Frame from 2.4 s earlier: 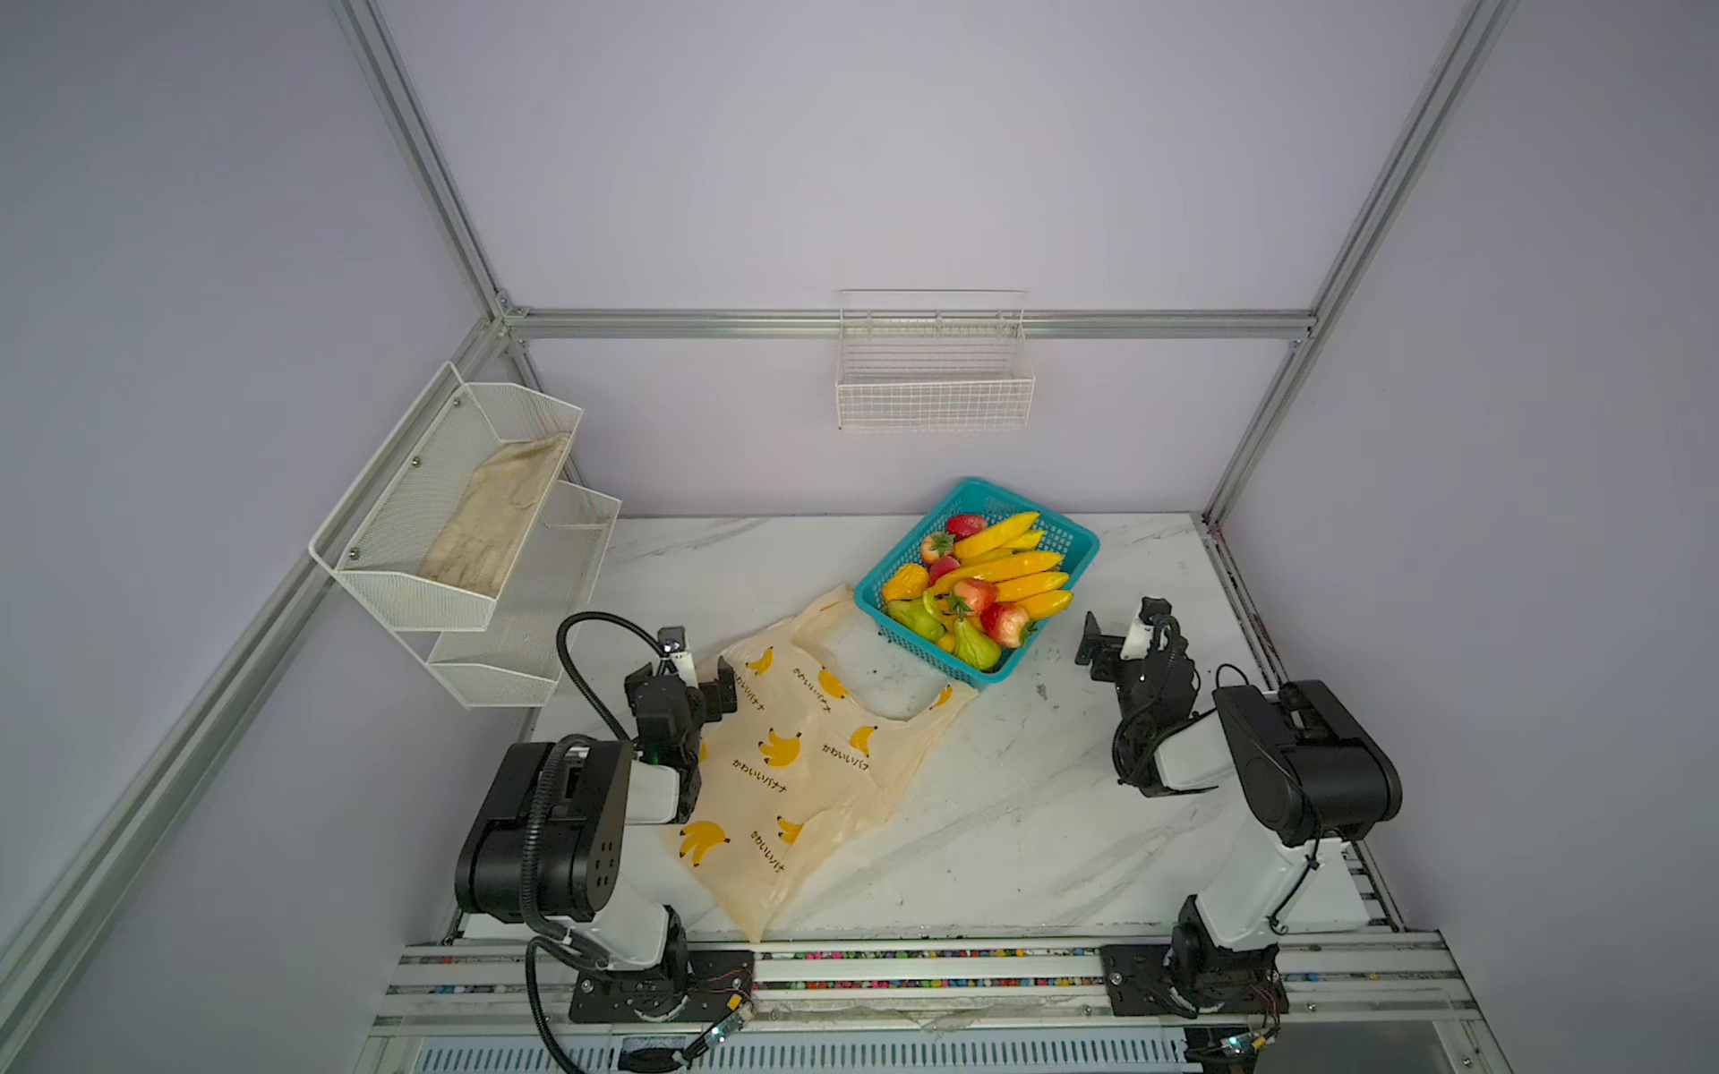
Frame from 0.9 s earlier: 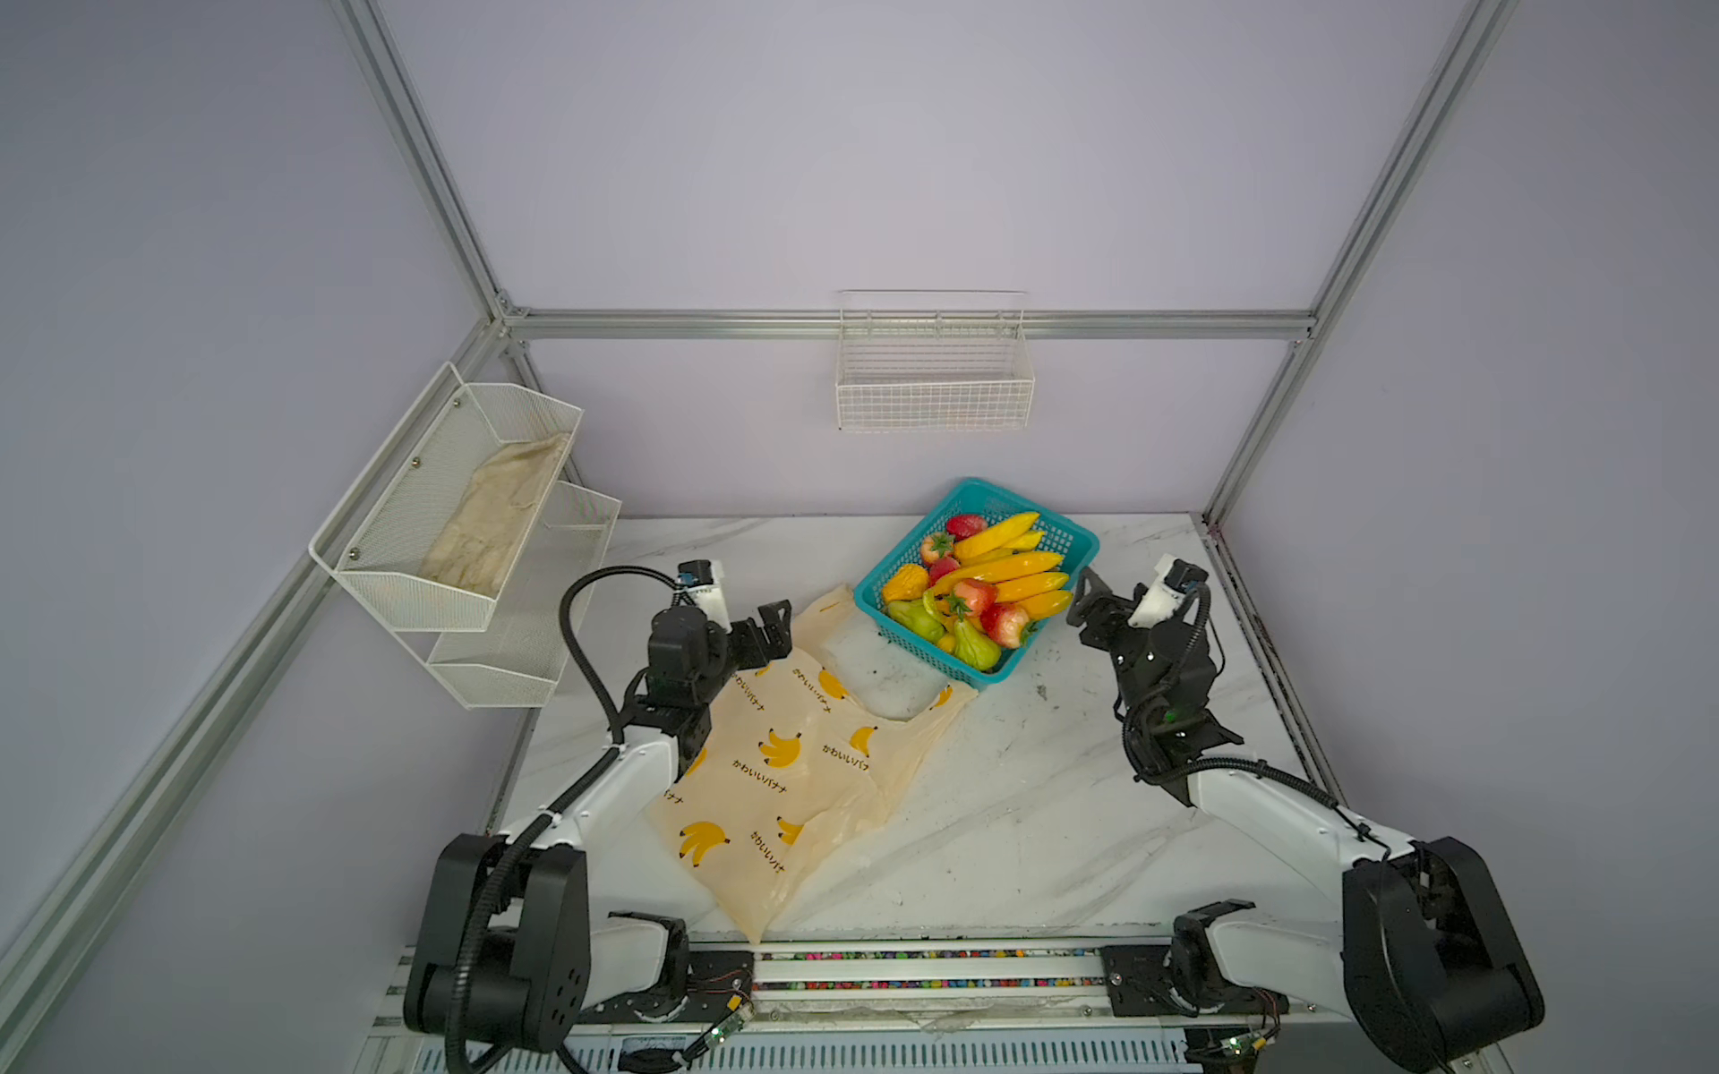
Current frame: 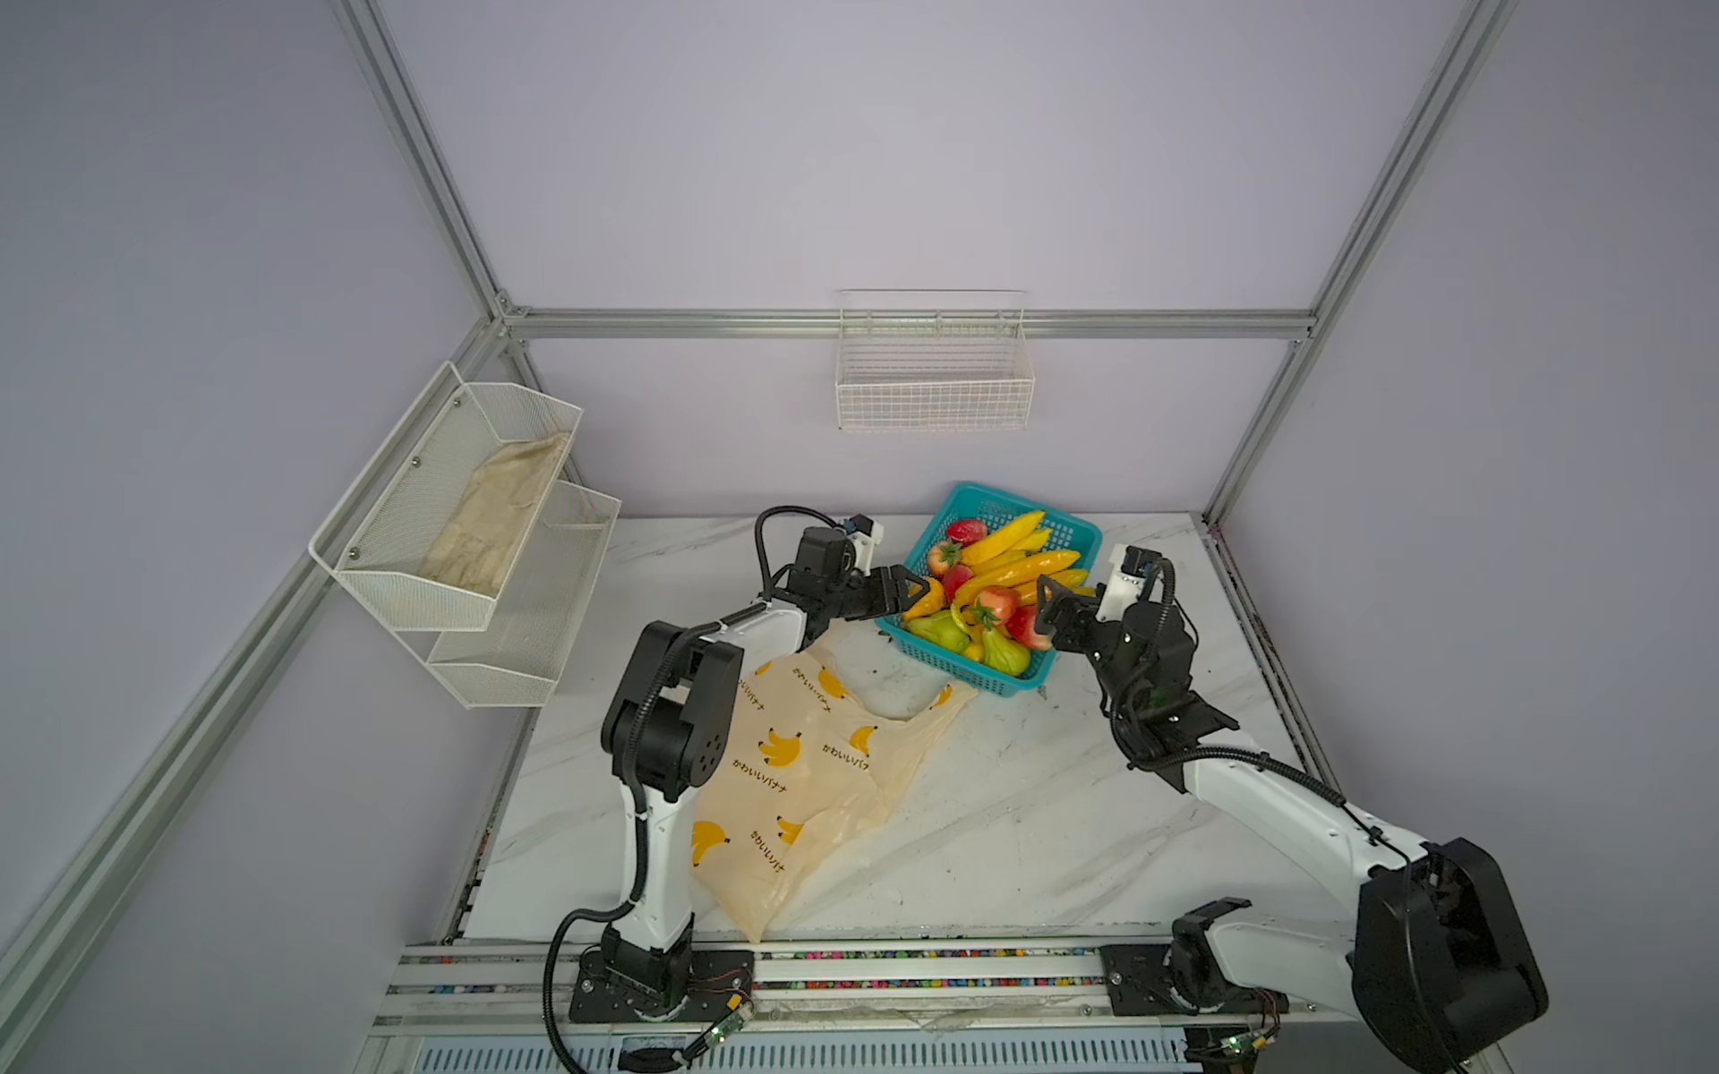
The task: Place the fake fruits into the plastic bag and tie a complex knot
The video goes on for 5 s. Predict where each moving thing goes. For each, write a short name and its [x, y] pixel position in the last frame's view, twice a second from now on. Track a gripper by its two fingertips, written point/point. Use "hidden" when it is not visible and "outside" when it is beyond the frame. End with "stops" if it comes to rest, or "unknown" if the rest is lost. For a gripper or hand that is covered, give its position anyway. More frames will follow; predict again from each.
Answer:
banana-print plastic bag: [800, 752] [800, 752] [800, 752] [813, 741] [814, 728] [806, 728] [803, 728] [797, 724] [799, 685] [809, 662] [819, 663]
teal plastic basket: [991, 588] [1059, 601] stops
large yellow banana bunch: [1018, 583] [1100, 593] stops
red strawberry: [994, 607] hidden hidden hidden hidden hidden hidden hidden hidden hidden [1101, 623]
red-yellow peach: [1031, 628] hidden hidden hidden hidden [1144, 623] stops
robot's left gripper: [904, 594]/[931, 588] [954, 612]/[983, 609] [786, 641]/[851, 636] [834, 682]/[836, 682] [805, 645]/[824, 647] [784, 652]/[841, 665] [806, 642]/[855, 657] [819, 651]/[821, 652] [775, 604]/[777, 604] [783, 589]/[784, 589] [798, 593]/[799, 593]
robot's right gripper: [1040, 579]/[1094, 582] [1045, 551]/[1103, 546] [986, 583]/[1035, 568] [980, 585]/[1028, 570] [984, 582]/[1031, 566] [973, 590]/[1019, 574] [973, 596]/[1019, 580] [975, 594]/[1022, 578] [977, 587]/[1025, 572] [925, 622]/[952, 604] [881, 666]/[892, 635]

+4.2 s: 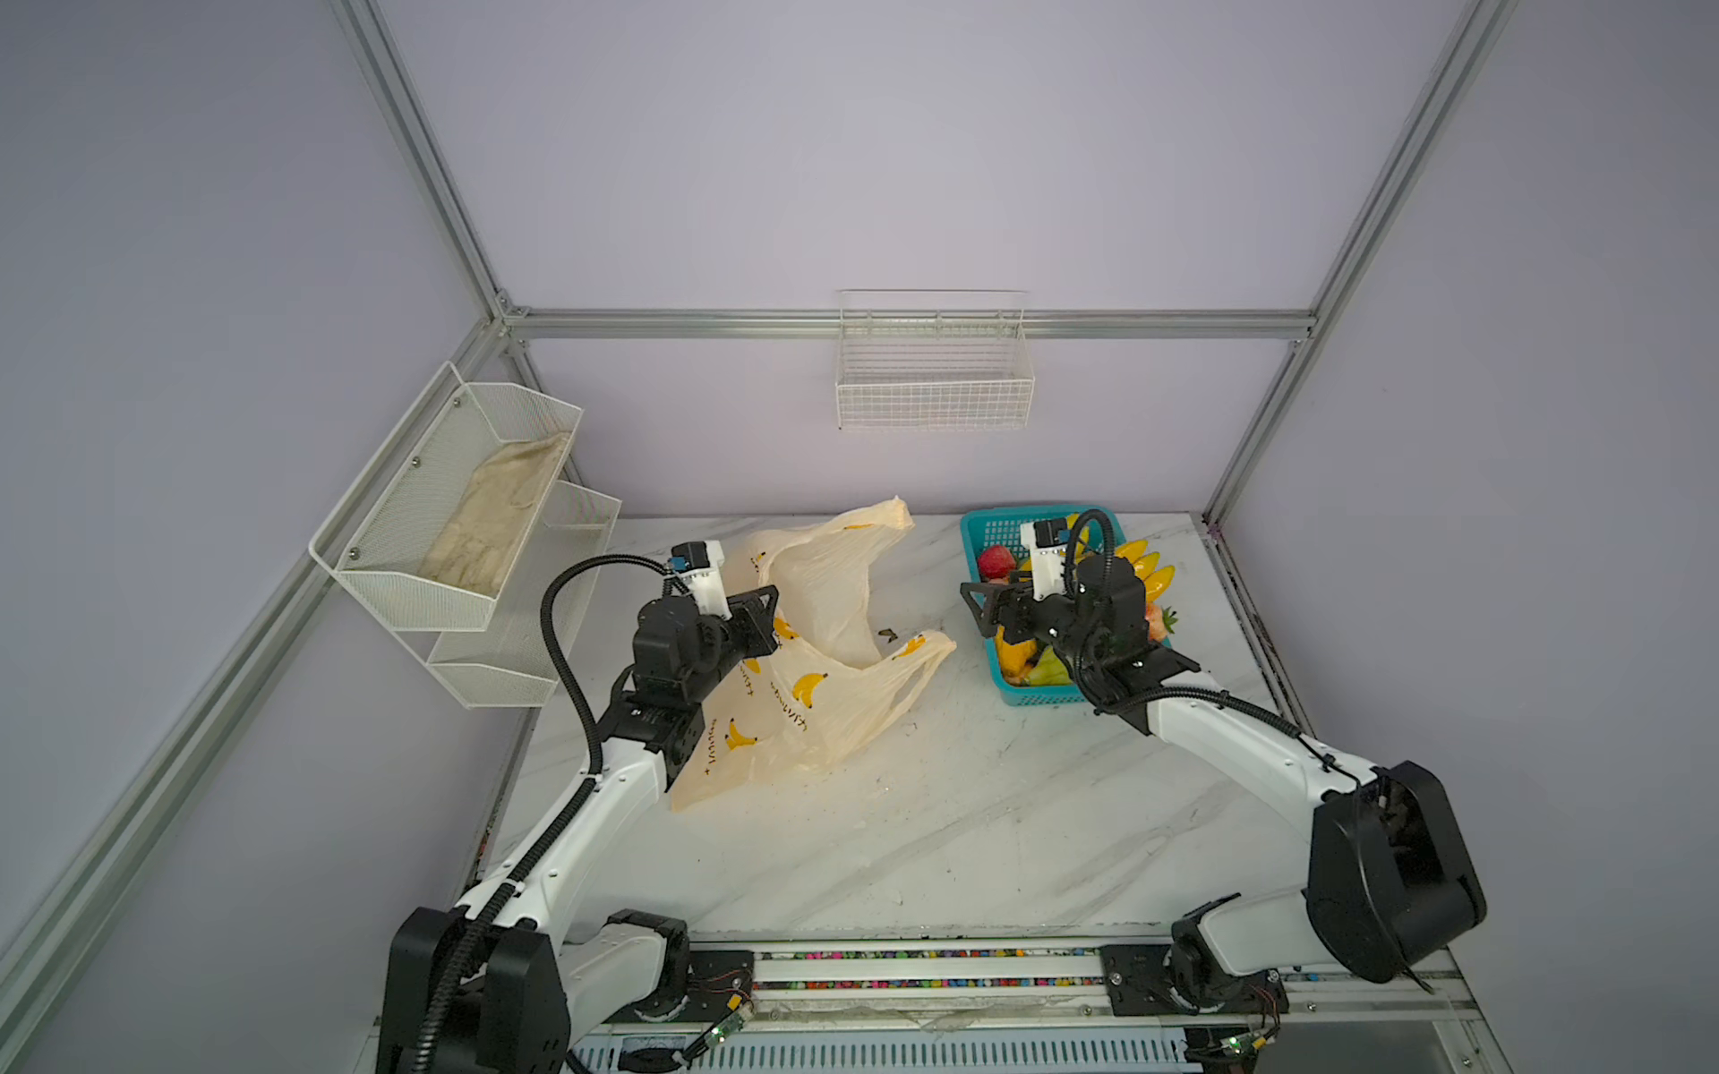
banana-print plastic bag: [803, 661] [813, 662] [826, 661] [843, 655] [833, 674] [851, 658] [840, 659] [829, 660] stops
robot's left gripper: [774, 591]/[776, 591] [786, 589]/[787, 589] [804, 593]/[805, 593] [789, 615]/[791, 615] [805, 610]/[806, 610] [801, 587]/[802, 586] [818, 604]/[819, 603] [811, 575]/[812, 575] stops
robot's right gripper: [961, 588]/[1005, 572] [899, 649]/[917, 625] [862, 643]/[872, 628] [929, 611]/[929, 611] [906, 619]/[913, 615] [941, 600]/[946, 599] [907, 609]/[928, 598] [1017, 561]/[1067, 551] [1067, 580]/[1117, 580] [1081, 607]/[1127, 611] [1079, 607]/[1122, 611]

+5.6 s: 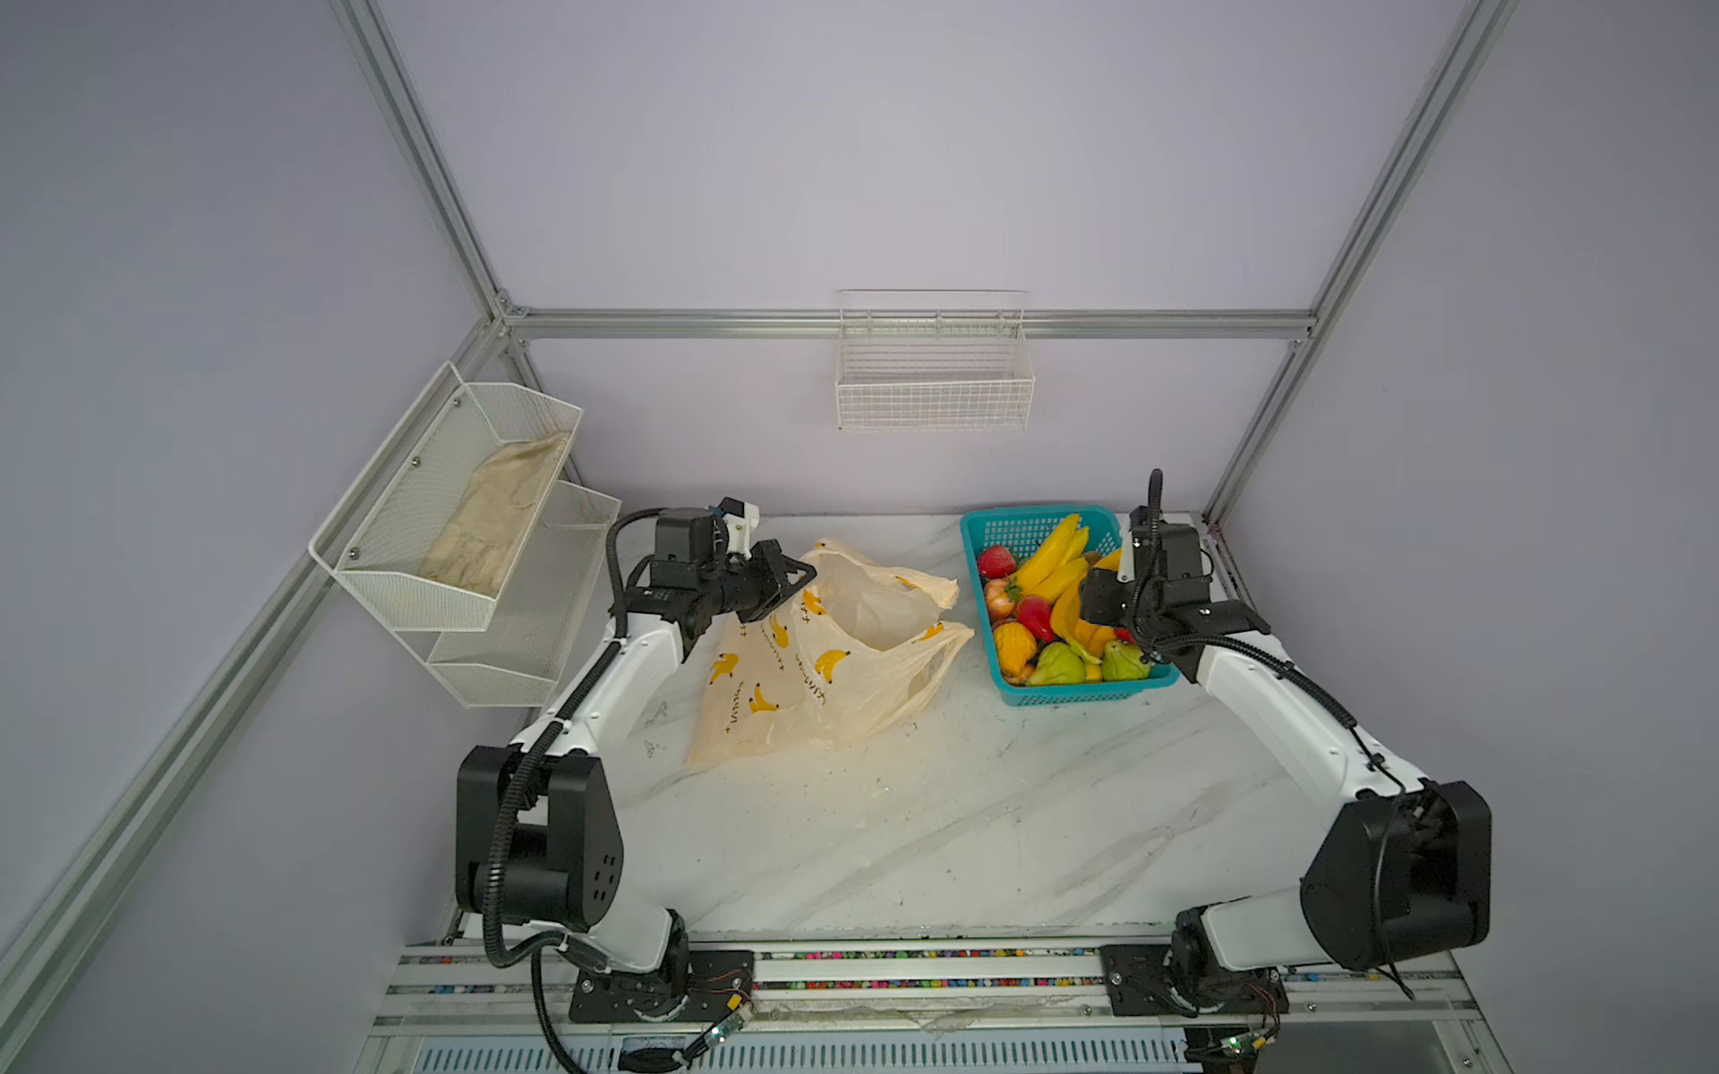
red strawberry: hidden [991, 612] hidden hidden hidden [857, 620] hidden hidden hidden hidden hidden
robot's left gripper: [814, 572]/[815, 572] [815, 573]/[816, 572] [820, 570]/[821, 569] [819, 578]/[820, 577] [816, 579]/[817, 578] [826, 583]/[827, 582] [845, 594]/[846, 593] [853, 596]/[853, 595] [843, 589]/[844, 588] stops
robot's right gripper: [1078, 585]/[1114, 587] [973, 614]/[1003, 606] [916, 645]/[938, 636] [923, 660]/[945, 649] [898, 655]/[919, 624] [840, 636]/[865, 612] [858, 647]/[885, 632] [828, 650]/[853, 645] [828, 636]/[852, 627] [867, 627]/[896, 604] [850, 616]/[876, 595]

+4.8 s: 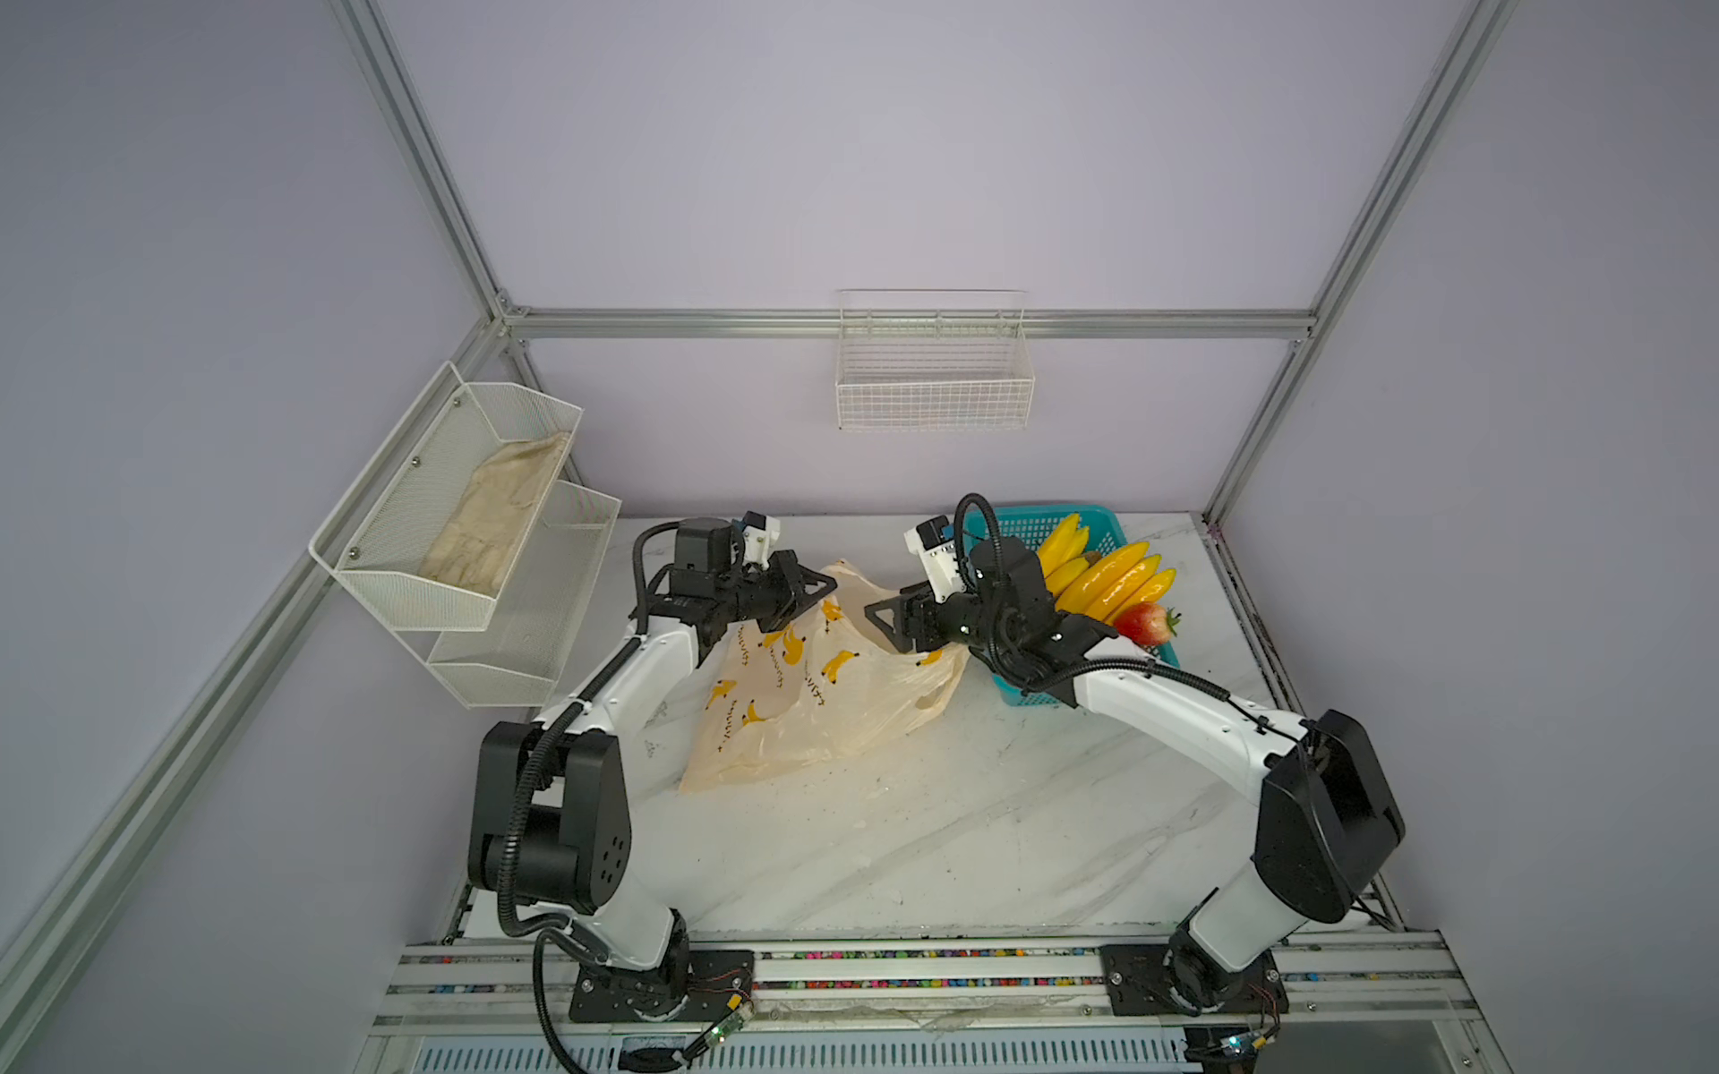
red-yellow peach: [1142, 626] [1142, 626] [1141, 626] [1140, 626] [1139, 626] [1066, 622] [975, 617] [884, 612] [876, 642] hidden hidden
robot's right gripper: [865, 612]/[896, 592] [855, 608]/[880, 583] [978, 537]/[1029, 528] [1165, 577]/[1224, 602] [1132, 598]/[1176, 618] [1132, 606]/[1164, 621] [1126, 567]/[1160, 576] [870, 608]/[899, 587] [855, 640]/[883, 622] [822, 640]/[849, 637] [793, 628]/[825, 627]

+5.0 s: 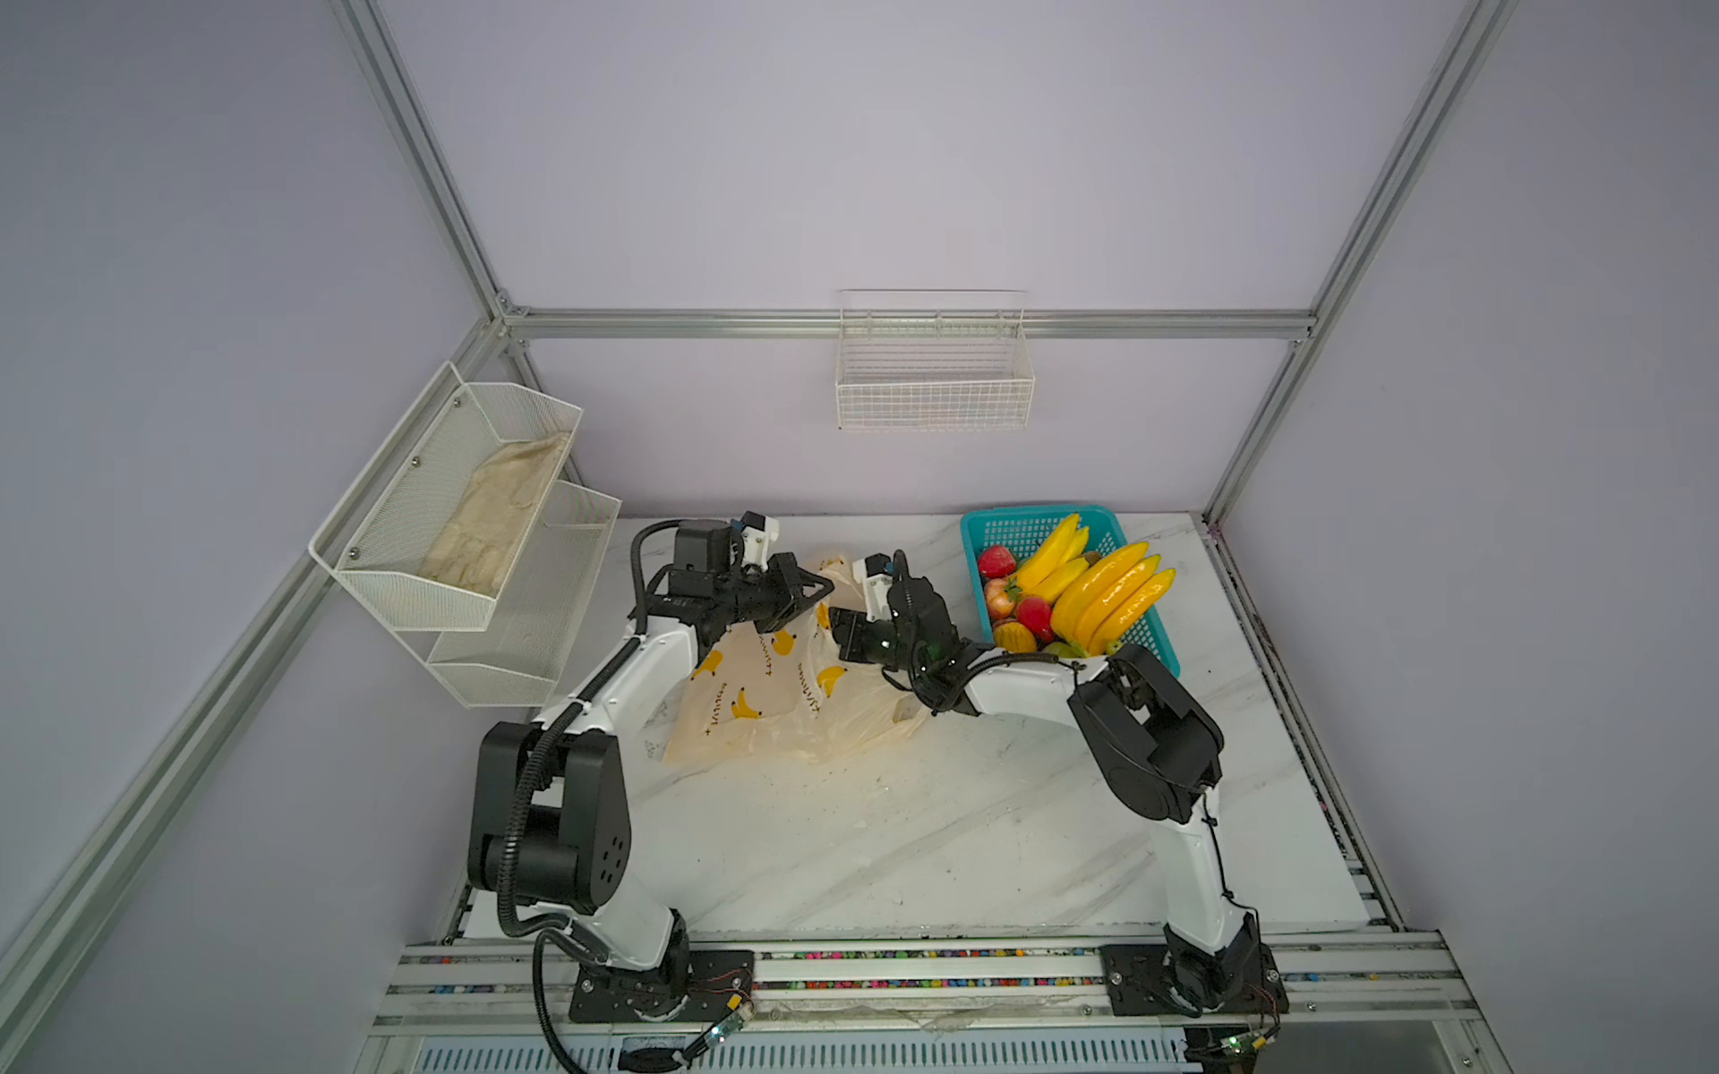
large yellow banana bunch: [1109, 593] [1109, 593] [1109, 593] [1111, 593] [1113, 593] [1115, 593] [1117, 593] [1124, 596] [1058, 615] [974, 638] [890, 661]
robot's right gripper: [793, 628]/[825, 627] [826, 632]/[861, 621] [840, 623]/[870, 597] [996, 576]/[1047, 565] [1035, 656]/[1083, 638] [1056, 650]/[1082, 638] [1063, 650]/[1079, 642] [1067, 646]/[1073, 643] [1066, 627]/[1071, 624] [1013, 590]/[1018, 587] [914, 678]/[915, 673]

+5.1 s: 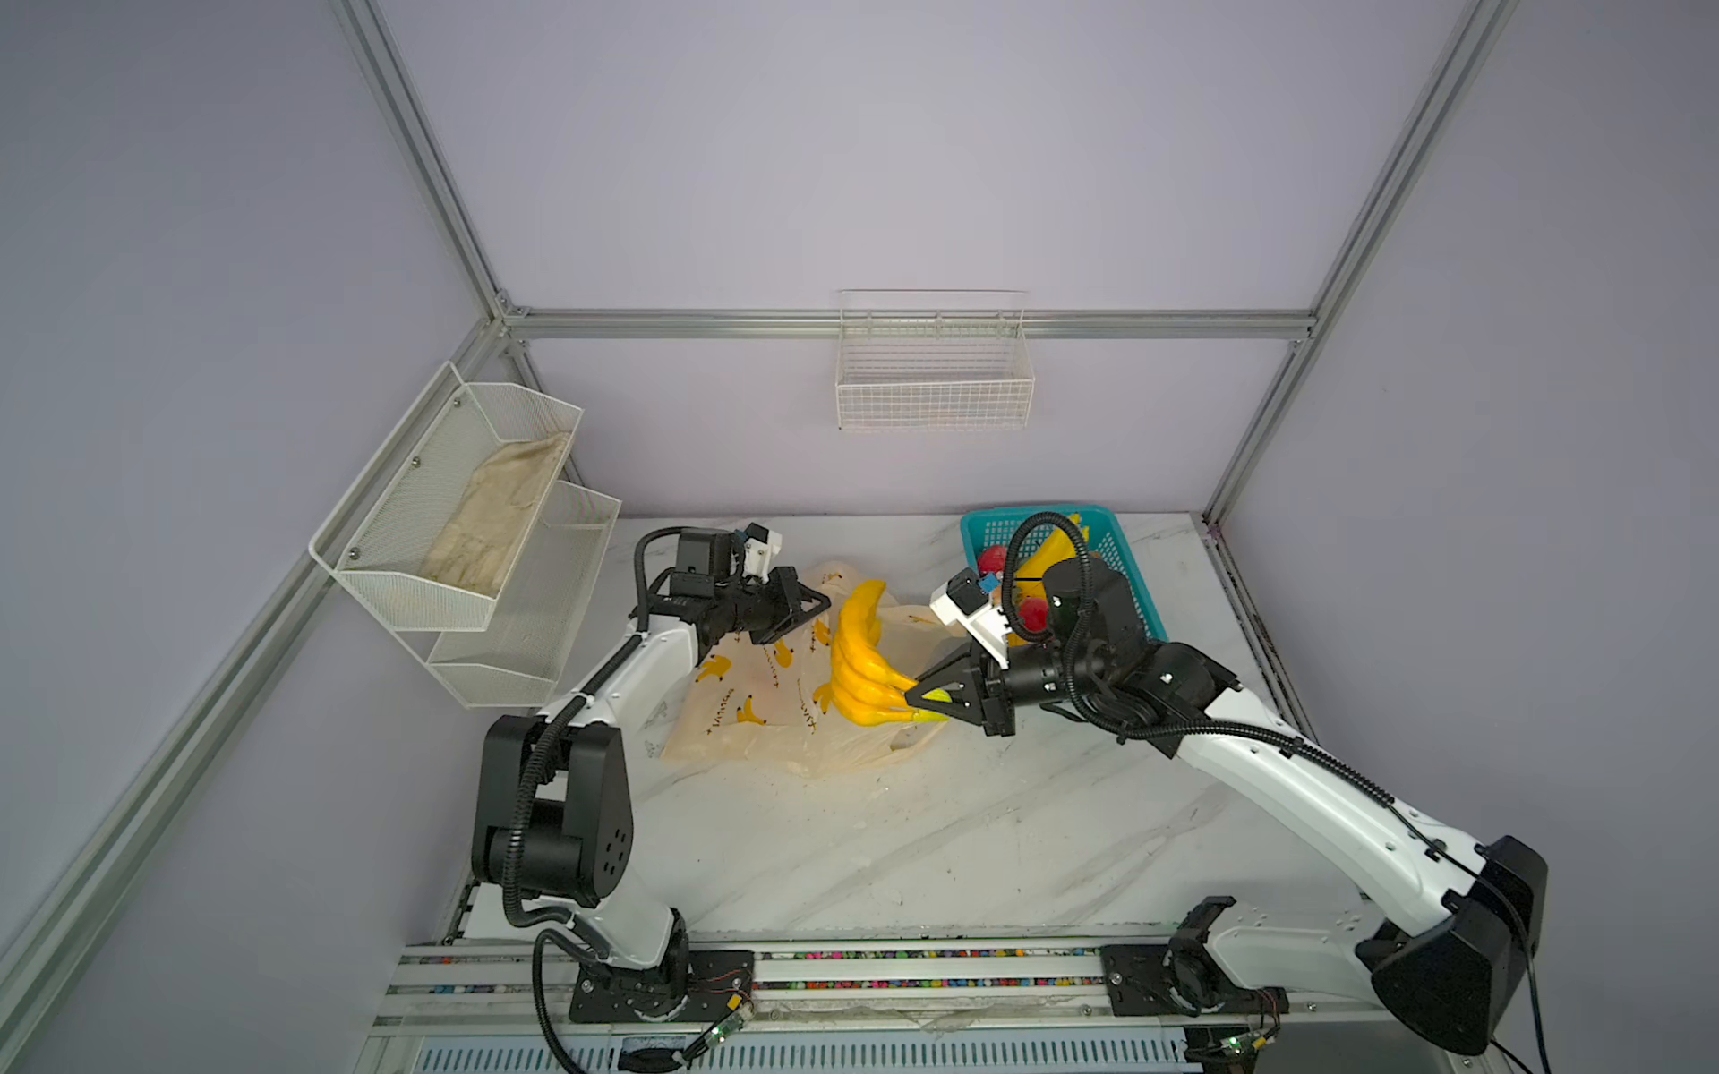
robot's left gripper: [828, 603]/[829, 602] [830, 604]/[831, 604] [831, 605]/[832, 604] [835, 607]/[836, 607] [848, 617]/[849, 616] [869, 623]/[870, 623] [878, 626]/[879, 626] [859, 611]/[860, 611] [844, 604]/[845, 603] stops
robot's right gripper: [906, 695]/[906, 690] [925, 671]/[926, 669] [914, 677]/[914, 675] [902, 710]/[902, 707] [928, 673]/[929, 672] [914, 650]/[916, 649] [862, 659]/[864, 658] [856, 677]/[866, 668] [919, 638]/[939, 619] [927, 664]/[966, 636] [936, 640]/[937, 639]

